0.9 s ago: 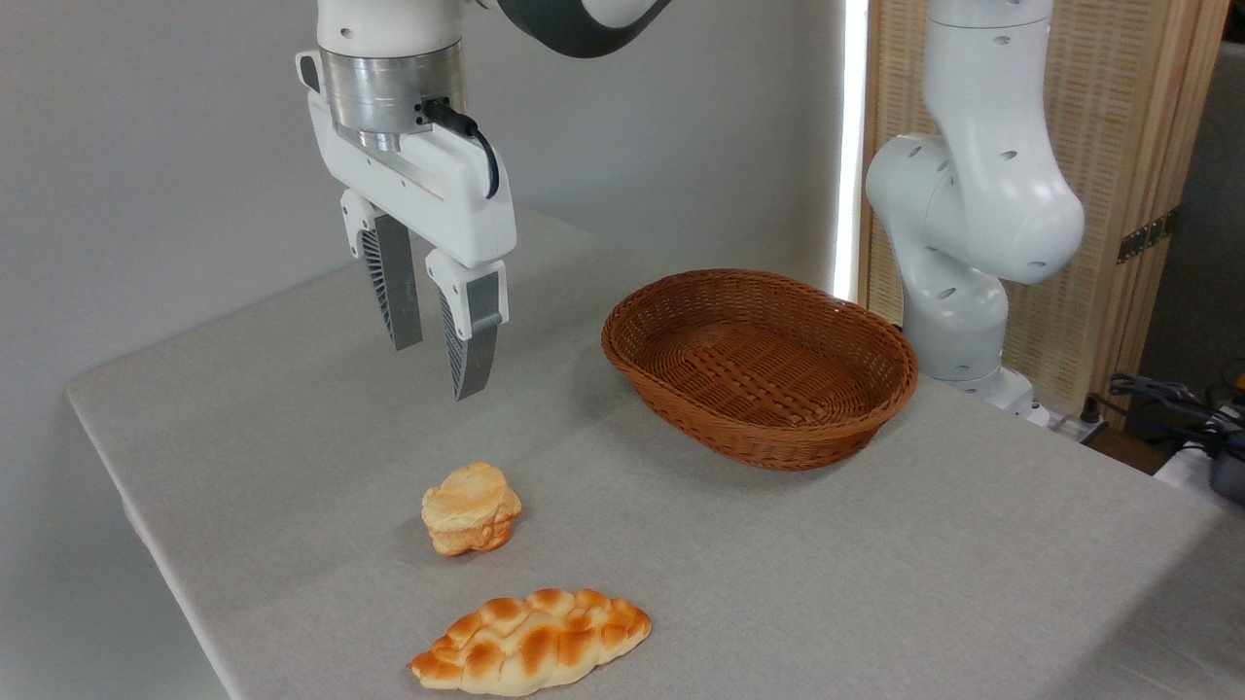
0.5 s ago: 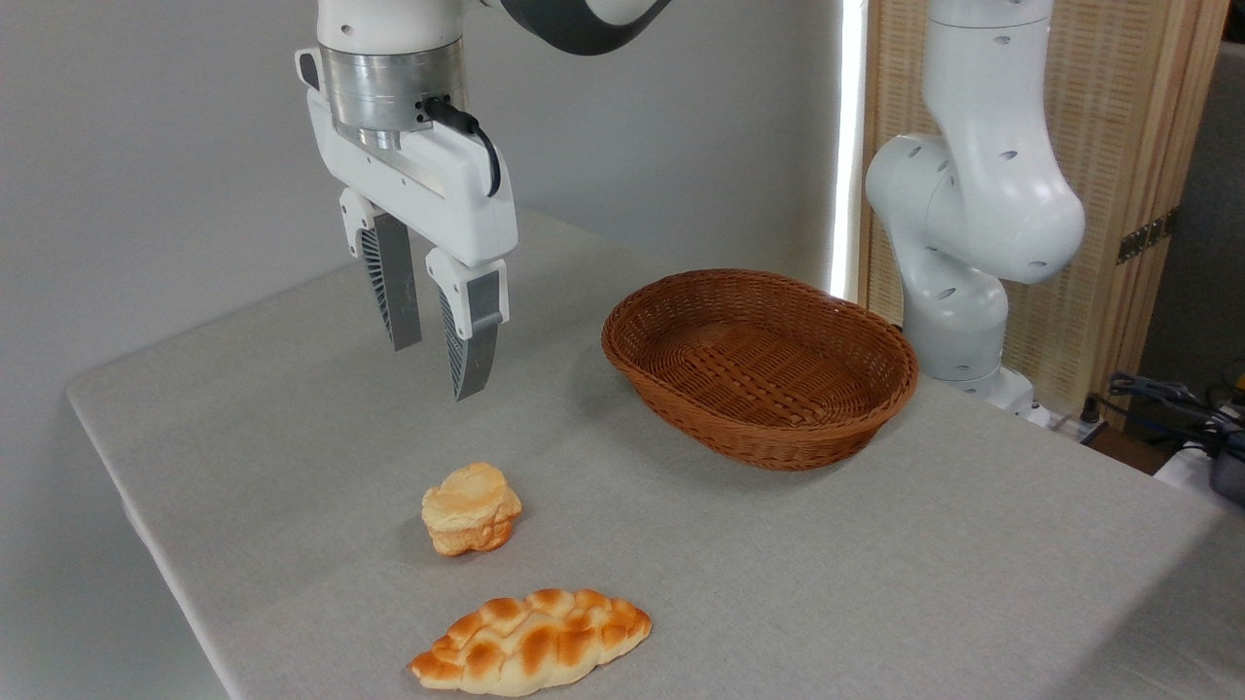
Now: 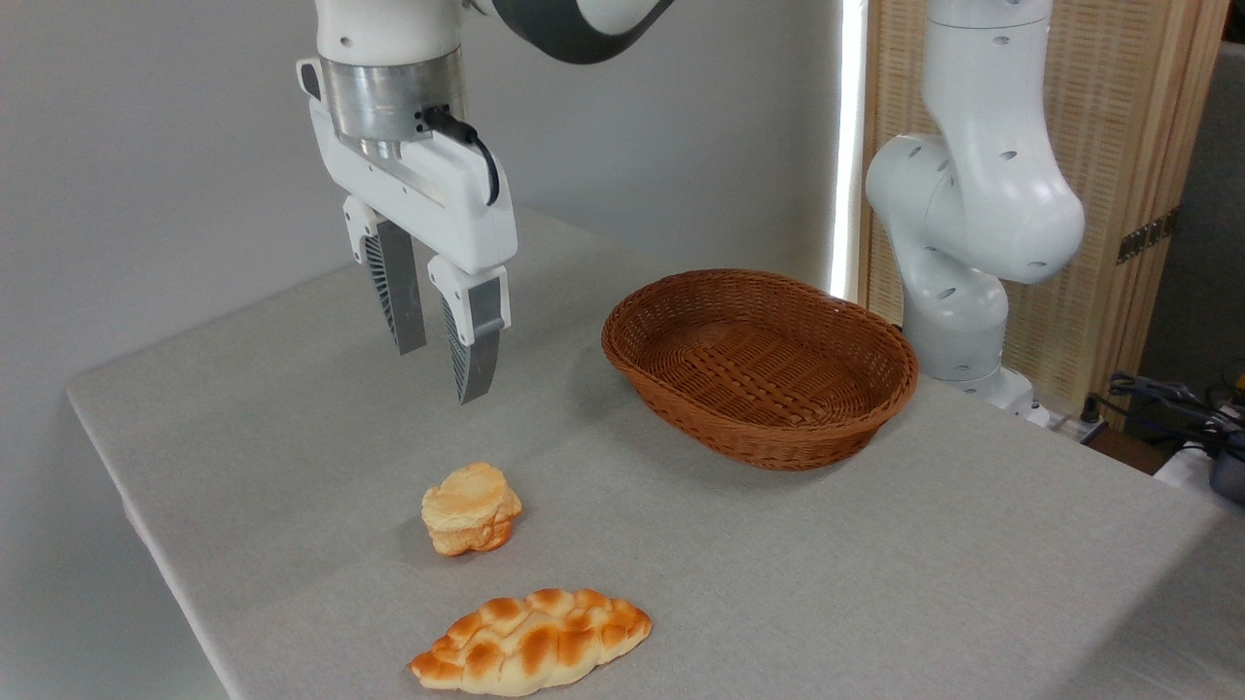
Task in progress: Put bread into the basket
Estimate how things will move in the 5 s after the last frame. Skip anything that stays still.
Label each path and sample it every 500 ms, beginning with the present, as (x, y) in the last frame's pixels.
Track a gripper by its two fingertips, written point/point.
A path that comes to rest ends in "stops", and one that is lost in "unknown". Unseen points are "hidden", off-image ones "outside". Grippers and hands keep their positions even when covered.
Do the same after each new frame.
small round bread roll: (471, 509) (471, 509) (471, 509) (471, 510) (472, 511) (475, 495) (495, 435) (529, 387) (582, 360) (635, 332) (705, 334)
robot gripper: (412, 350)/(473, 401) (425, 399)/(482, 449) (438, 448)/(490, 495) (448, 488)/(495, 530) (452, 490)/(489, 524) (457, 480)/(488, 506) (478, 418)/(508, 441) (511, 371)/(541, 392) (564, 345)/(595, 364) (616, 319)/(649, 337) (641, 301)/(685, 326)

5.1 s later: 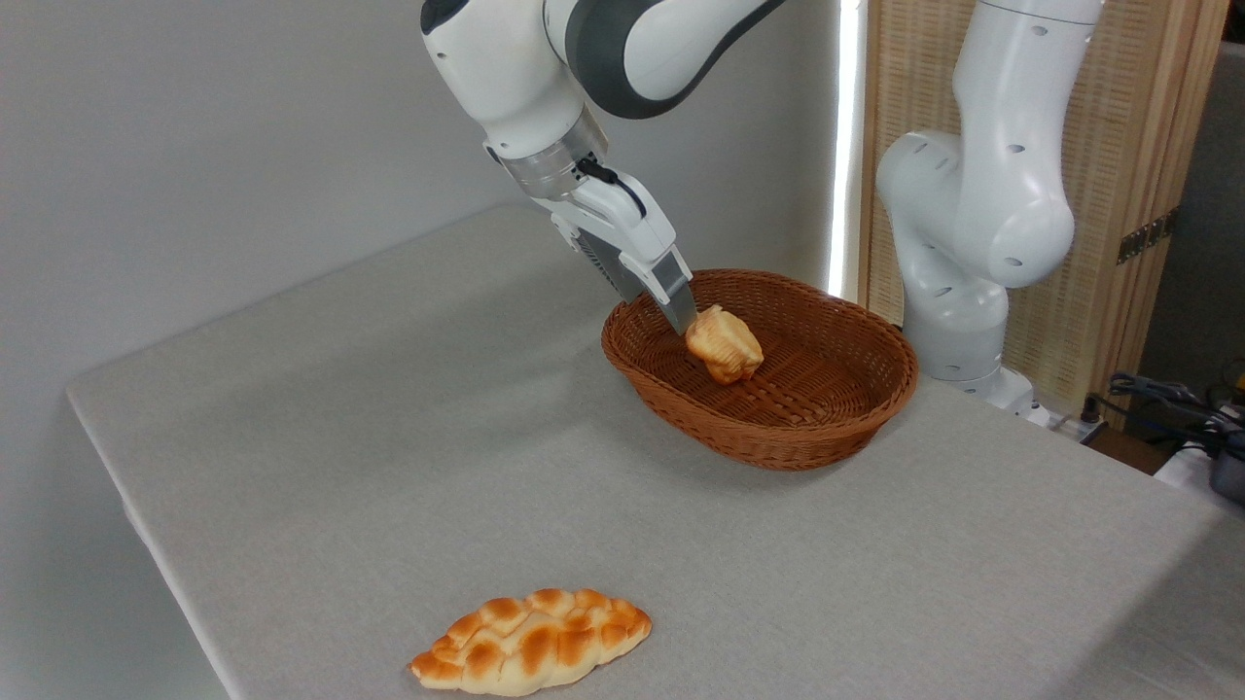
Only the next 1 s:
small round bread roll: (724, 344) (696, 354) (696, 354)
robot gripper: (638, 299)/(687, 329) (562, 274)/(619, 315) (453, 313)/(514, 362)

